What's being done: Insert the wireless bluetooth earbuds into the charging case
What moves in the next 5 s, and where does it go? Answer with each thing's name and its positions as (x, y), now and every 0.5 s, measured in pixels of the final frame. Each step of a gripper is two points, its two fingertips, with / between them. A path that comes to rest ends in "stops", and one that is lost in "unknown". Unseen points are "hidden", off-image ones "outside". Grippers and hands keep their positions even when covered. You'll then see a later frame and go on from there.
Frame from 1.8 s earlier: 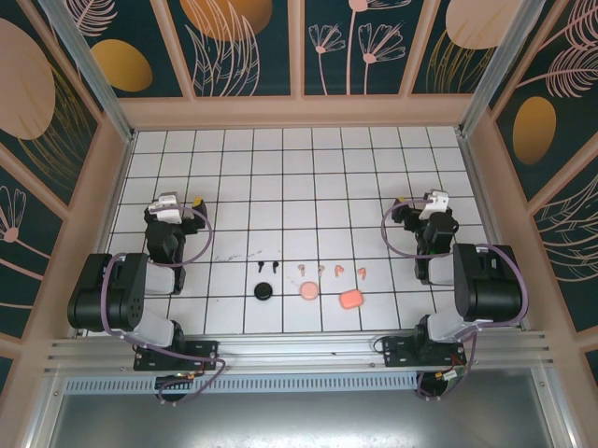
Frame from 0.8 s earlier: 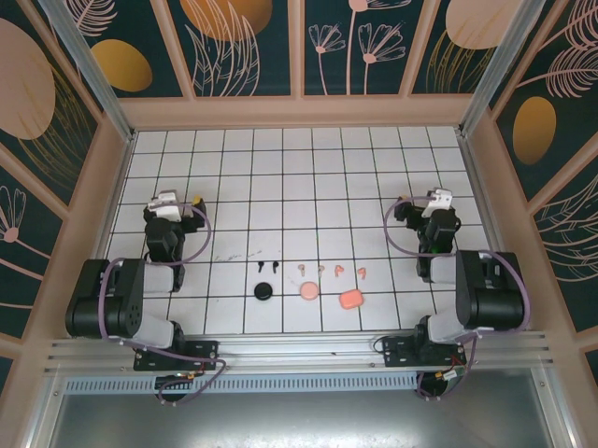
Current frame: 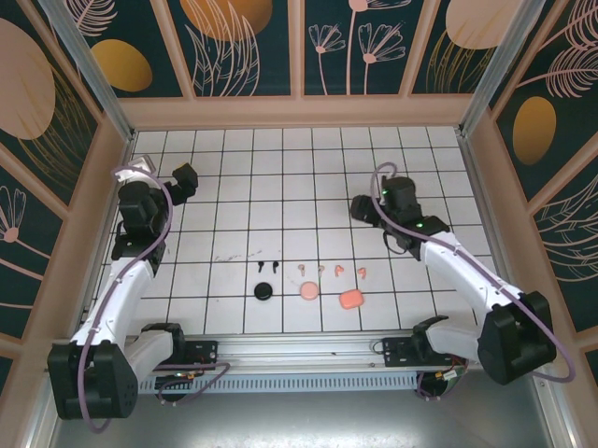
coral charging case: (351, 299) (351, 299) (351, 299) (351, 299) (351, 299) (344, 265) (337, 232) (330, 199) (322, 190) (314, 181) (307, 174)
robot's left gripper: (154, 178)/(185, 166) (175, 183)/(201, 169) (193, 184)/(218, 172) (198, 184)/(223, 173) (200, 181)/(225, 170) (202, 178)/(226, 167) (202, 174)/(224, 160) (234, 180)/(249, 170) (276, 191)/(288, 187) (301, 183)/(310, 181) (305, 177)/(311, 176)
robot's right gripper: (358, 204)/(382, 209) (340, 257)/(365, 257) (341, 290)/(366, 288) (339, 296)/(364, 293) (337, 299)/(362, 295) (337, 300)/(360, 296) (337, 289)/(356, 287) (322, 193)/(338, 202) (308, 173)/(320, 186) (304, 167)/(315, 182) (303, 167)/(314, 181)

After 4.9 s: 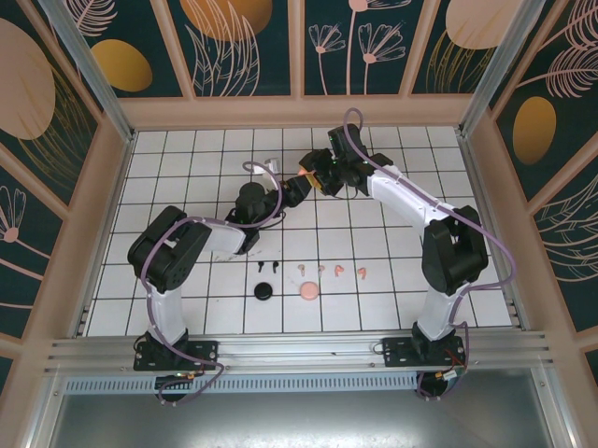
robot's right gripper: (304, 167)/(314, 181) (303, 167)/(314, 181) (331, 149)/(345, 168) (332, 177)/(348, 180) (311, 189)/(325, 187) (317, 184)/(330, 184) (324, 187)/(335, 187) (322, 180)/(329, 182) (317, 179)/(323, 180) (318, 178)/(319, 178) (321, 171)/(322, 171)

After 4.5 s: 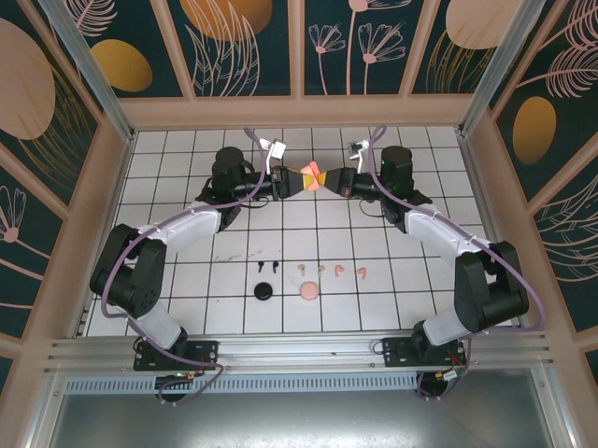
coral charging case: (311, 176) (317, 177) (324, 177) (320, 180) (310, 184) (306, 186) (307, 186) (307, 186) (291, 173) (274, 161) (257, 151)
robot's left gripper: (311, 178)/(312, 179) (306, 175)/(315, 180) (297, 152)/(310, 165) (301, 177)/(309, 185) (303, 180)/(309, 187) (302, 184)/(307, 191) (303, 187)/(305, 191) (304, 189)/(305, 191) (289, 169)/(292, 173) (273, 168)/(278, 172) (255, 156)/(262, 158)
robot's right gripper: (318, 178)/(318, 178) (322, 171)/(322, 171) (336, 170)/(337, 170) (333, 182)/(333, 182) (316, 183)/(316, 183) (314, 183)/(315, 183) (314, 183)/(315, 183) (315, 180)/(325, 175) (340, 204)/(355, 203) (335, 247)/(351, 247) (334, 260)/(348, 265)

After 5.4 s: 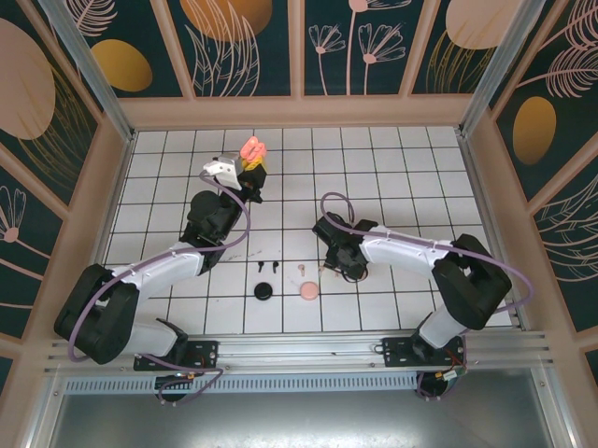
coral charging case: (253, 151) (255, 152) (256, 152) (258, 153) (260, 153) (260, 156) (266, 157) (280, 154) (293, 152) (301, 149) (304, 150)
robot's left gripper: (254, 156)/(260, 157) (256, 156)/(262, 158) (257, 157)/(263, 158) (259, 157)/(265, 159) (262, 158)/(268, 160) (257, 160)/(263, 162) (264, 165)/(270, 169) (273, 167)/(279, 171) (294, 151)/(300, 156) (301, 152)/(307, 157) (304, 155)/(309, 160)
robot's right gripper: (335, 264)/(349, 270) (334, 265)/(347, 270) (335, 266)/(346, 271) (336, 267)/(346, 271) (337, 267)/(345, 269) (338, 266)/(344, 268) (333, 232)/(339, 233) (326, 168)/(333, 167) (316, 144)/(323, 142) (315, 141)/(320, 139) (307, 146)/(312, 144)

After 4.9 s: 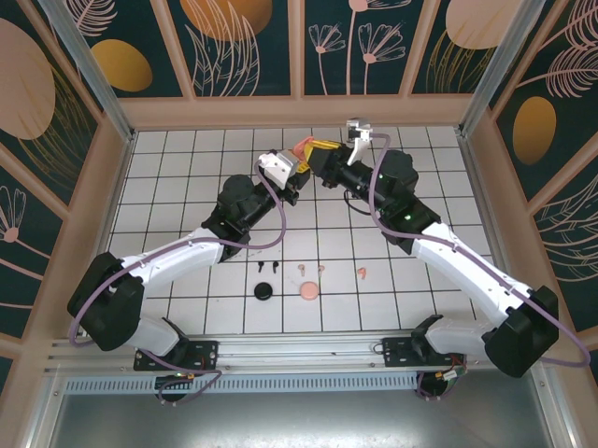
coral charging case: (304, 150) (306, 150) (306, 152) (306, 152) (306, 155) (304, 157) (301, 160) (298, 162) (294, 165) (289, 167) (288, 169)
robot's left gripper: (304, 155)/(310, 159) (303, 154)/(309, 159) (306, 157)/(311, 162) (305, 157)/(311, 162) (305, 160)/(311, 164) (305, 160)/(311, 165) (306, 159)/(311, 164) (296, 167)/(302, 171) (286, 170)/(292, 175) stops
robot's right gripper: (308, 146)/(312, 144) (303, 150)/(308, 148) (303, 151)/(307, 149) (303, 150)/(307, 149) (303, 154)/(307, 153) (305, 150)/(314, 149) (309, 151)/(327, 150) (352, 186)/(371, 192) (360, 250)/(375, 253) (359, 269)/(372, 270) (356, 270)/(370, 270)

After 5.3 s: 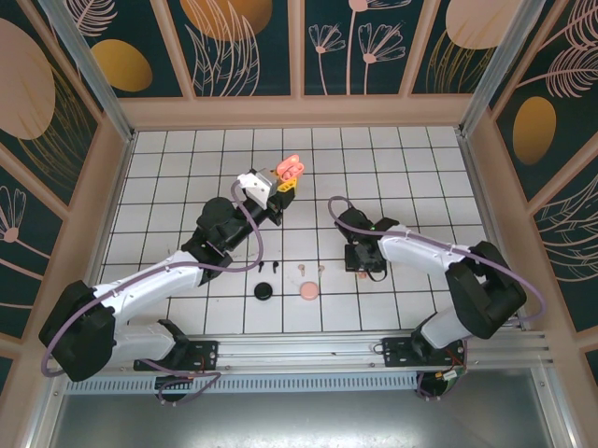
robot's right gripper: (354, 265)/(368, 265) (356, 263)/(370, 267) (353, 272)/(367, 278) (350, 266)/(364, 272) (352, 255)/(366, 261) (345, 256)/(359, 262) (338, 261)/(352, 265) (335, 265)/(349, 269) (347, 256)/(359, 266) (357, 271)/(366, 284) (357, 270)/(366, 281)

